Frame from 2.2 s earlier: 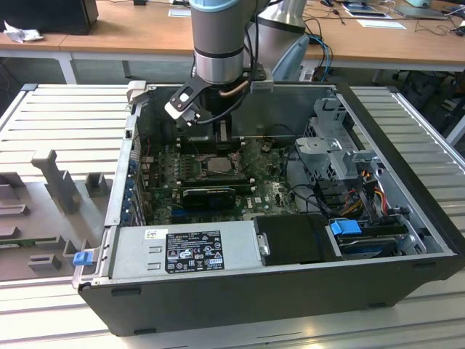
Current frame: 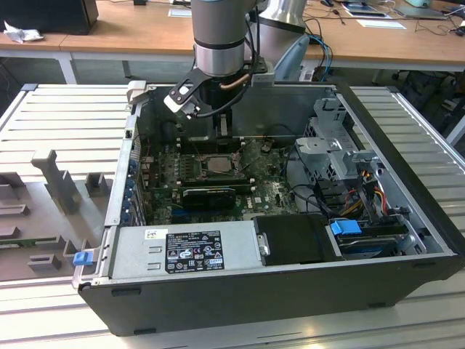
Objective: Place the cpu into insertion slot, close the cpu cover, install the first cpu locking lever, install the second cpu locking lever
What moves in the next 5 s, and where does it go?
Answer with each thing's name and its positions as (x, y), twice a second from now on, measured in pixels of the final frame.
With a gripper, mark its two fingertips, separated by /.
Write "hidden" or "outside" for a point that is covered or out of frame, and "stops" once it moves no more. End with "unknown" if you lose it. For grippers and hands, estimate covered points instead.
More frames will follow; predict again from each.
gripper: (223, 151)/(223, 151) (223, 149)/(223, 149) (223, 146)/(223, 146) (223, 144)/(223, 144) (224, 143)/(223, 142) (224, 140)/(224, 140) (224, 137)/(224, 137) (224, 133)/(224, 133) stops

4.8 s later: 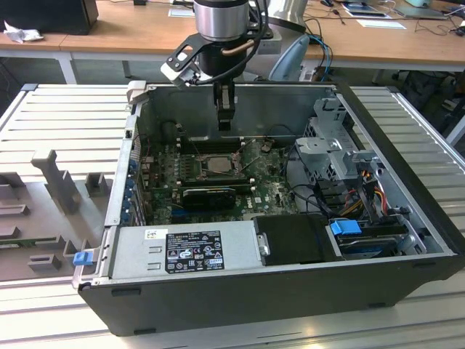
gripper: (224, 130)/(224, 130) (224, 129)/(224, 129) (224, 128)/(224, 128) (225, 126)/(225, 126) (225, 124)/(225, 124) (228, 122)/(228, 122) (243, 122)/(243, 122) (245, 124)/(245, 124) (245, 130)/(245, 129) (246, 134)/(246, 134) (246, 139)/(246, 139)

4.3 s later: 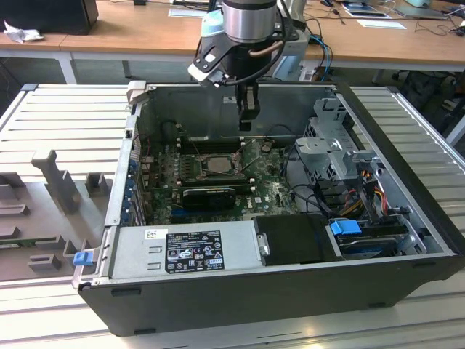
gripper: (245, 132)/(245, 132) (246, 137)/(246, 137) (250, 142)/(250, 141) (252, 143)/(252, 143) (255, 143)/(255, 143) (258, 143)/(257, 143) (261, 145)/(261, 145) (267, 146)/(267, 146) (266, 151)/(266, 151) (263, 151)/(263, 151) (260, 151)/(260, 151)

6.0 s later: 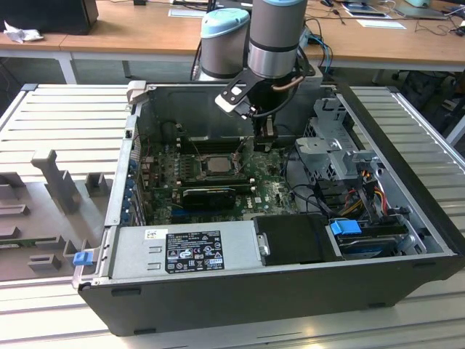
metal CPU socket cover: (244, 154) (243, 154) (243, 153) (242, 153) (241, 153) (240, 153) (239, 153) (237, 153) (233, 154) (223, 161) (219, 164)
gripper: (258, 151)/(258, 151) (257, 151)/(257, 151) (257, 151)/(256, 151) (256, 151)/(256, 151) (255, 151)/(255, 151) (252, 151)/(252, 151) (250, 151)/(250, 151) (247, 151)/(247, 151) (243, 151)/(243, 151) (240, 152)/(240, 151) (236, 153)/(236, 152)

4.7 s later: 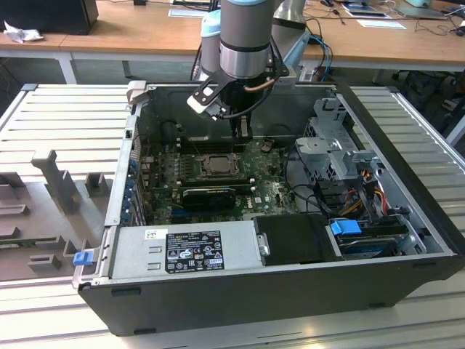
gripper: (237, 152)/(237, 152) (234, 154)/(234, 153) (232, 154)/(232, 154) (226, 155)/(226, 154) (221, 157)/(221, 157) (218, 158)/(218, 157) stops

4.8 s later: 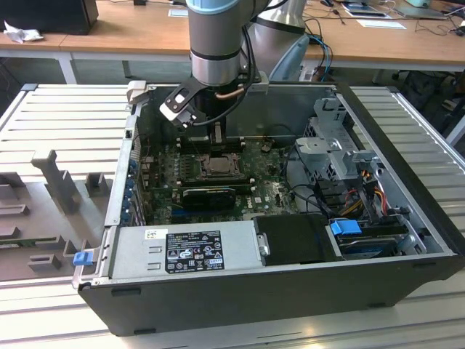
gripper: (216, 156)/(216, 156) (216, 155)/(216, 155) (216, 154)/(216, 154) (216, 152)/(216, 152) (216, 149)/(216, 149) (216, 146)/(216, 146) (216, 143)/(216, 143) (216, 140)/(216, 140) stops

